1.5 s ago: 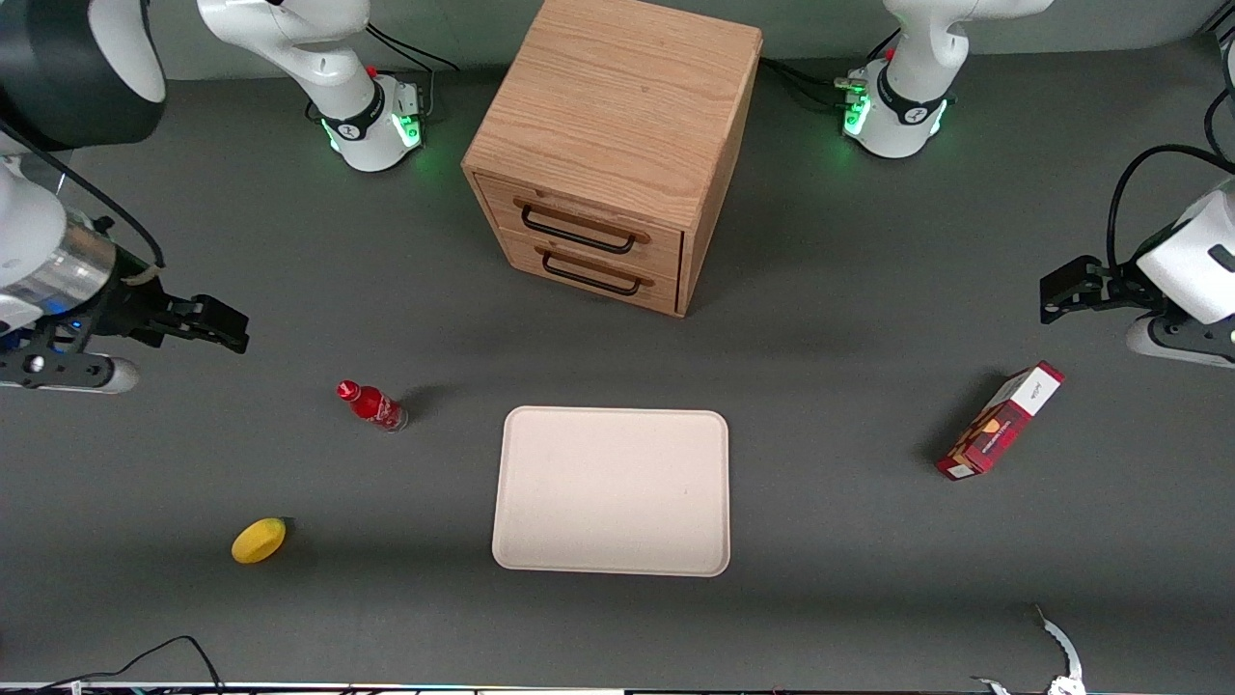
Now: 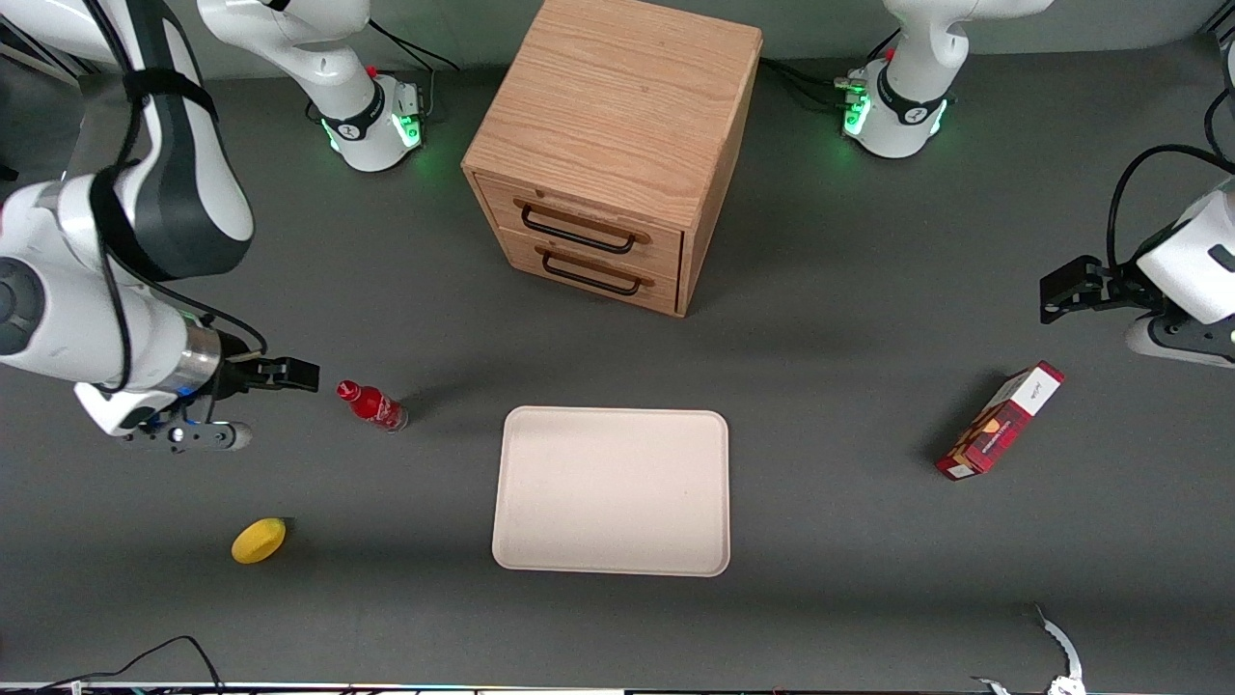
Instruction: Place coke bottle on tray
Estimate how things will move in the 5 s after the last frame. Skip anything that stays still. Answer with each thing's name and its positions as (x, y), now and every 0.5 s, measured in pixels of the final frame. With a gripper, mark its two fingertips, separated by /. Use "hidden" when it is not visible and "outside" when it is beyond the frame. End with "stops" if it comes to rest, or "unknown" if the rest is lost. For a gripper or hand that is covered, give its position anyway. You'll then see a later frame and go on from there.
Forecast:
red coke bottle: (374, 405) (374, 405) (374, 405) (374, 405) (367, 406) (326, 407) (296, 406) (392, 456) (493, 496) (511, 514) (511, 519)
gripper: (250, 385)/(314, 385) (301, 394)/(360, 391) (321, 389)/(375, 385) (337, 390)/(368, 388) (344, 390)/(362, 388) (299, 389)/(320, 387) (236, 378)/(261, 376) (362, 439)/(385, 433) (464, 483)/(485, 476) (481, 498)/(500, 492) (482, 504)/(501, 498)

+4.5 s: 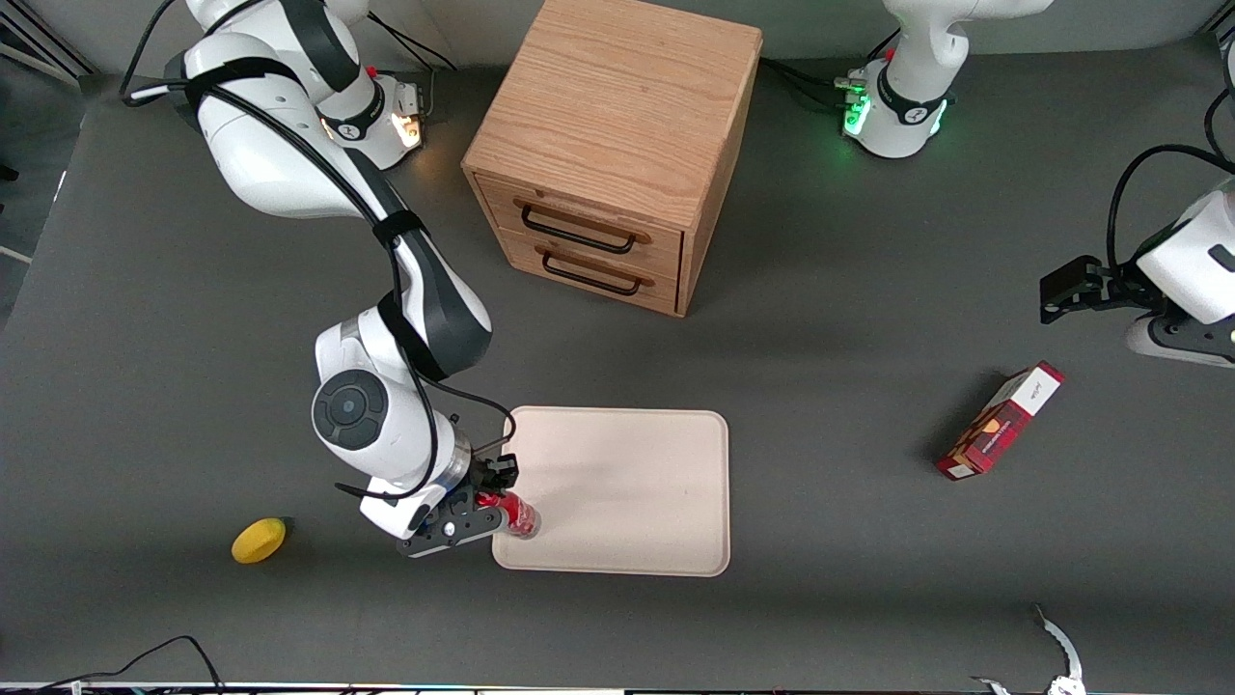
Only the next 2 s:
gripper: (481, 498)/(500, 492) (482, 504)/(501, 498) (480, 505)/(504, 499) (459, 510)/(518, 495) (401, 489)/(466, 478)

